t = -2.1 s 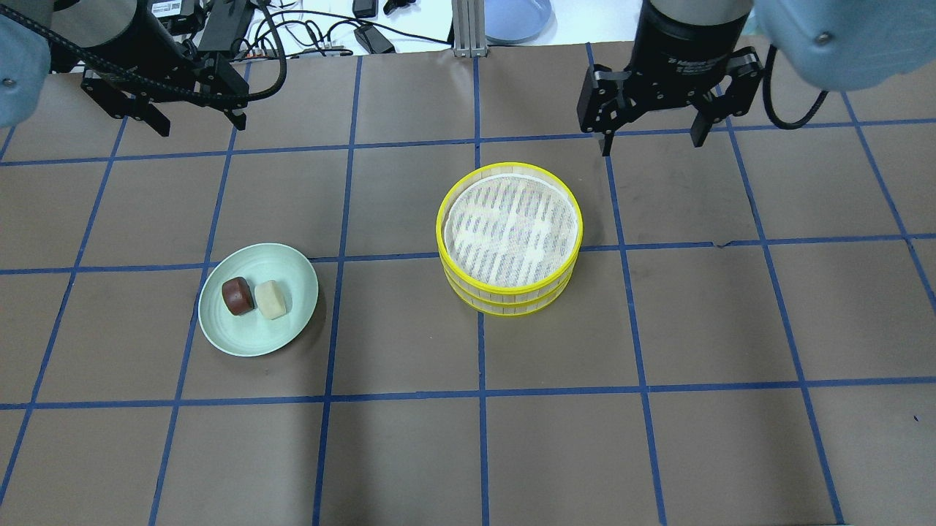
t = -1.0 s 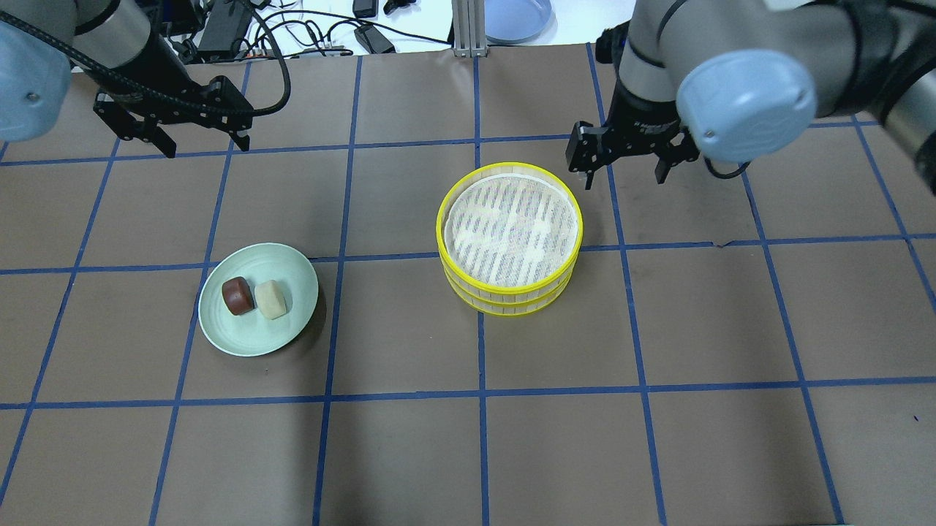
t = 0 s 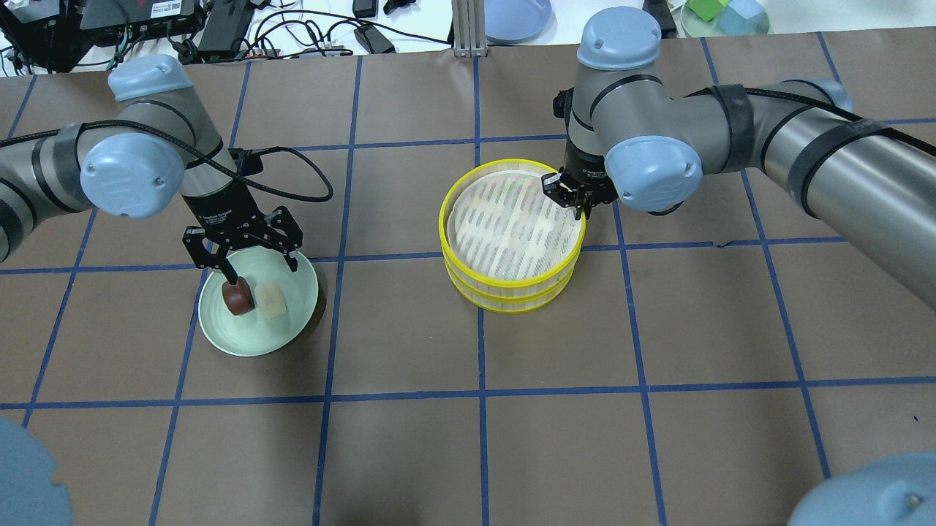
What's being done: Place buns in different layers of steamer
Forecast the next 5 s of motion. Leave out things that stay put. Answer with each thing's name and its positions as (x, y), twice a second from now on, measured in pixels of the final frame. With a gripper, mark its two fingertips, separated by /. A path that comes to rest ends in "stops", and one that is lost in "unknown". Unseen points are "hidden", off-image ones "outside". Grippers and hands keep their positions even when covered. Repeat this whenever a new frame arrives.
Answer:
yellow-rimmed steamer tray: (512, 229) (562, 209) (654, 208) (705, 211) (707, 213) (708, 213) (708, 213) (706, 213) (674, 210) (584, 210) (532, 217)
white bun: (271, 300) (271, 300) (275, 300) (284, 284) (296, 246) (374, 203) (460, 191) (510, 198) (520, 198) hidden hidden
robot's left gripper: (238, 281)/(293, 269) (252, 293)/(304, 281) (260, 298)/(301, 289) (276, 289)/(282, 288) (277, 247)/(281, 246) (362, 193)/(364, 191) (457, 187)/(459, 185) (489, 212)/(508, 194) (422, 198)/(468, 166) (267, 210)/(322, 196) (198, 258)/(252, 249)
robot's right gripper: (576, 214)/(587, 213) (621, 194)/(627, 193) (739, 180)/(744, 179) (773, 182)/(778, 181) (774, 184)/(779, 182) (774, 183)/(779, 181) (773, 184)/(779, 182) (773, 184)/(778, 183) (751, 183)/(756, 181) (654, 191)/(659, 190) (593, 201)/(598, 201)

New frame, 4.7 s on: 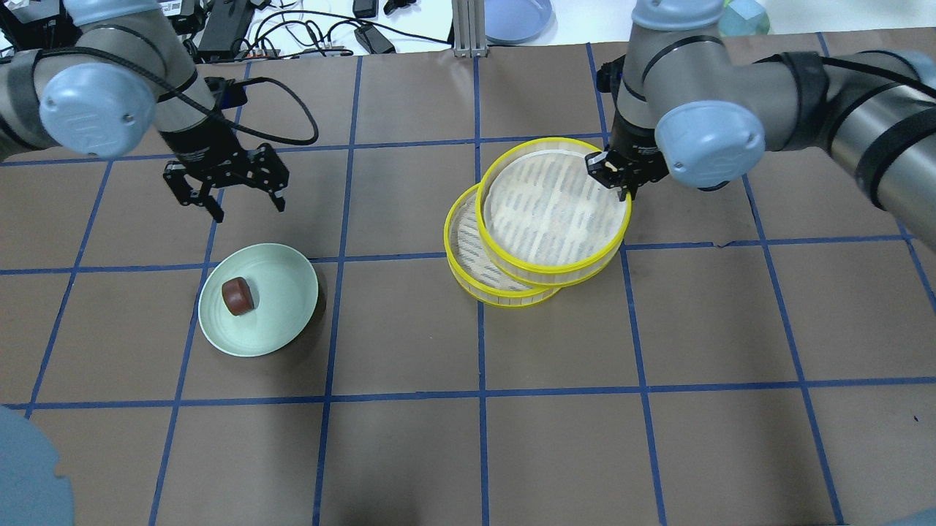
yellow-rimmed steamer tray: (553, 212) (523, 220) (516, 223) stops
brown bun: (237, 295) (237, 295) (237, 295) (238, 291) (241, 269) (292, 218) (388, 177) (430, 192) (457, 214) (476, 231) (475, 232)
robot's left gripper: (231, 219)/(287, 208) (200, 273)/(253, 264) (217, 294)/(266, 285) (228, 300)/(264, 293) (232, 274)/(242, 271) (279, 213)/(284, 210) (385, 174)/(390, 170) (475, 186)/(481, 180) (485, 205)/(514, 175) (453, 191)/(498, 150) (337, 163)/(394, 141)
robot's right gripper: (627, 195)/(632, 194) (589, 204)/(594, 204) (584, 211)/(590, 210) (581, 212)/(586, 211) (580, 211)/(585, 211) (573, 207)/(595, 204) (581, 163)/(647, 154) (596, 142)/(676, 132) (645, 133)/(725, 124) (656, 140)/(736, 131) (651, 151)/(733, 143)

